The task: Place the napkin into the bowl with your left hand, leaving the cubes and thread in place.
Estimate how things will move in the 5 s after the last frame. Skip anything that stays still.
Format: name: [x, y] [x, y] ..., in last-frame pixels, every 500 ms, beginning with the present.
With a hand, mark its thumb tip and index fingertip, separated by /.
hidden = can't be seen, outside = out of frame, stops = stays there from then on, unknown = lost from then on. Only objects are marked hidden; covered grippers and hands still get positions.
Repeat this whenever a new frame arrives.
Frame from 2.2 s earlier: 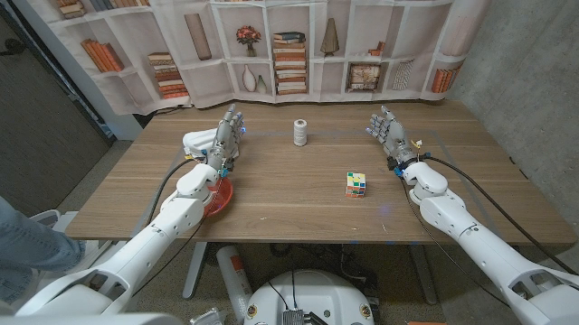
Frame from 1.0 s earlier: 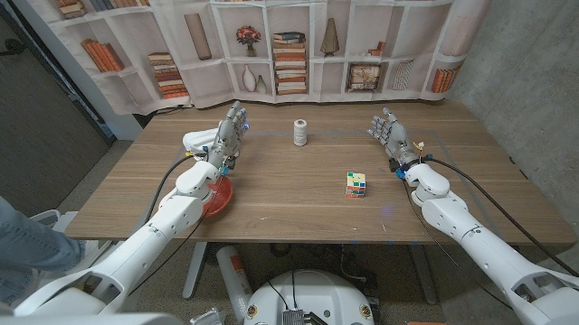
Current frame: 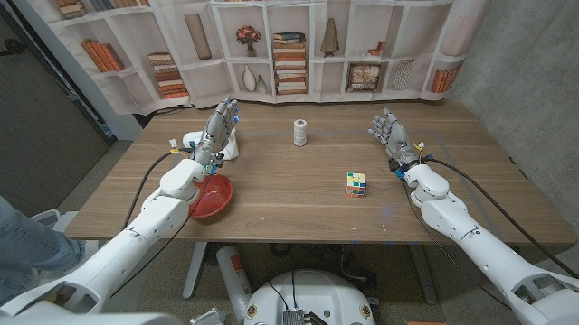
left robot hand: [229, 97]/[235, 101] [222, 95]/[229, 97] [215, 92]/[222, 94] [208, 89]/[215, 88] [203, 87]/[210, 85] [200, 87]/[205, 84] [197, 87]/[200, 84] [194, 87]/[194, 82] [190, 86]/[186, 80] [192, 88]/[183, 81] [198, 90]/[184, 82]

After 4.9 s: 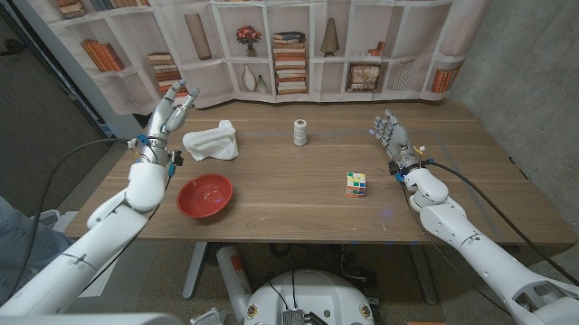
left robot hand: [197, 89]/[184, 81] [200, 93]/[184, 83] [203, 96]/[184, 85] [205, 99]/[185, 87] [207, 103]/[186, 90] [209, 105]/[188, 92] [212, 107]/[191, 95] [215, 109]/[195, 97] [218, 112]/[199, 100] [220, 114]/[202, 101] [222, 116]/[205, 104]

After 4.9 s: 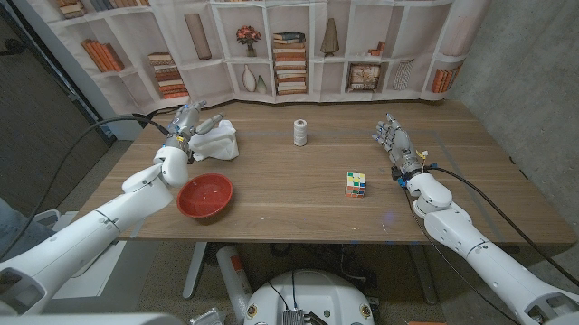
left robot hand: [222, 116]/[204, 103] [224, 118]/[206, 107] [227, 122]/[206, 108] [227, 124]/[206, 109] [228, 127]/[206, 110] [228, 129]/[205, 111] [229, 132]/[207, 115] [231, 135]/[210, 118] [232, 137]/[212, 122] [234, 140]/[215, 126] [235, 142]/[217, 129]

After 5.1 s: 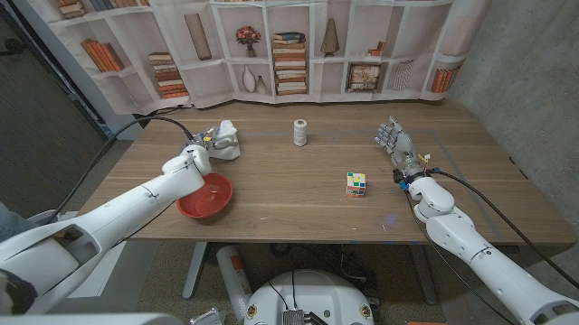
white napkin: [218, 142] [220, 143] [220, 143] [217, 141] [215, 140] [213, 139] [212, 137] [210, 135] [209, 132] [209, 128] [210, 126]
left robot hand: [235, 143]/[217, 130] [233, 145]/[219, 135] [229, 147]/[219, 137] [223, 146]/[214, 136] [218, 145]/[212, 136] [215, 143]/[209, 135] [213, 141]/[206, 133] [211, 139]/[204, 131] [210, 136]/[202, 128] [209, 133]/[201, 125] [209, 132]/[202, 123]

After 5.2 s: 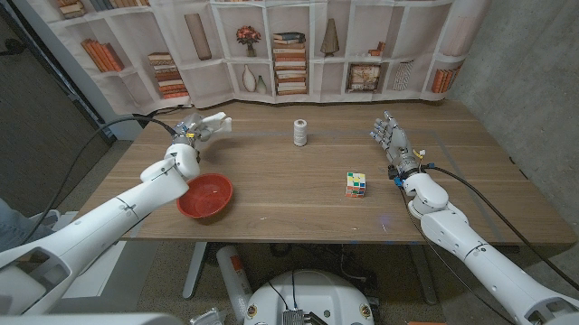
white napkin: [210, 125] [209, 125] [209, 126] [208, 127] [207, 128] [205, 128] [204, 130] [203, 131] [204, 133] [208, 136] [211, 140]
left robot hand: [209, 132]/[202, 122] [208, 133]/[202, 123] [206, 133]/[201, 124] [204, 135]/[200, 125] [203, 136]/[199, 125] [200, 136]/[196, 126] [199, 138]/[195, 128] [198, 140]/[194, 130] [199, 142]/[195, 132] [202, 145]/[198, 135] [204, 149]/[201, 139]

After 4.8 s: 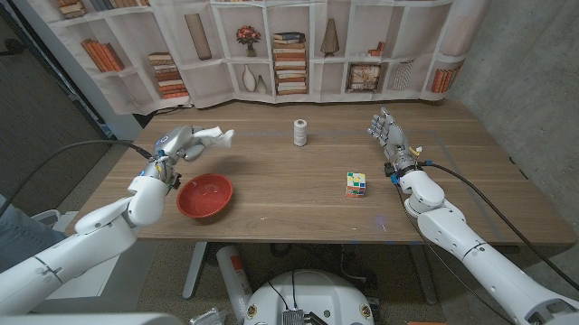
white napkin: [210, 138] [214, 142] [215, 144] [216, 148] [218, 152] [216, 156] [213, 162] [210, 166] [208, 168] [205, 170] [203, 172]
left robot hand: [203, 147]/[200, 137] [205, 151]/[202, 141] [207, 153]/[204, 144] [208, 157]/[204, 147] [209, 161]/[205, 151] [207, 165]/[204, 156] [203, 171]/[200, 162] [200, 175]/[199, 166] [198, 177]/[196, 168] [196, 180]/[193, 171] [194, 181]/[191, 172]

